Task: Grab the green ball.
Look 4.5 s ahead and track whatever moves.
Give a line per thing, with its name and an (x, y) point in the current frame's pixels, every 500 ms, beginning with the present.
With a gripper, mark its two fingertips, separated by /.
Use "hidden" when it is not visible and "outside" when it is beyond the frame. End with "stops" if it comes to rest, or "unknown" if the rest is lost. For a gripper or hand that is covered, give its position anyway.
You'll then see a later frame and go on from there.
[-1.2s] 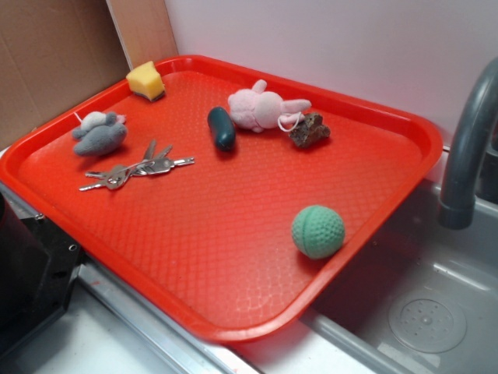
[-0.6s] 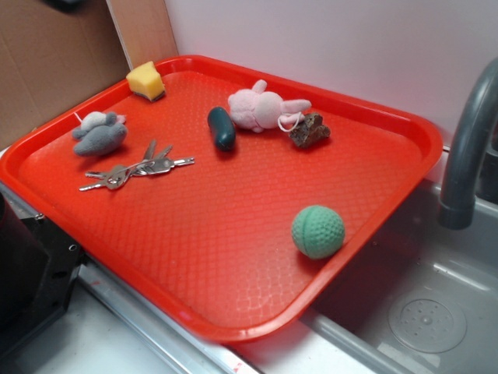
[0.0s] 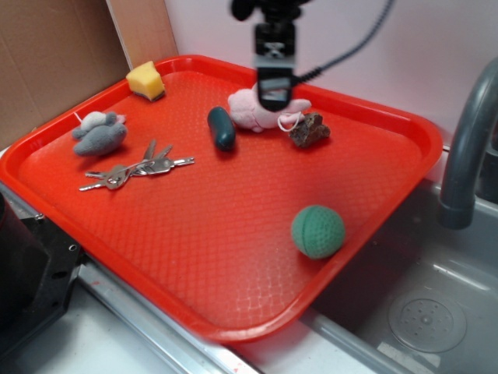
green ball: (318, 231) (318, 231) (318, 231) (318, 231) (319, 233) (315, 239) (288, 227) (203, 130) (137, 80) (93, 56)
robot's right gripper: (288, 62)/(288, 102) (364, 99)/(317, 146) (365, 98)/(316, 145) (355, 192)/(299, 242) (374, 207)/(319, 250) (358, 231)/(310, 270) (333, 253)/(303, 279) (231, 141)/(217, 169) (158, 72)/(169, 97) (99, 64)/(127, 78)

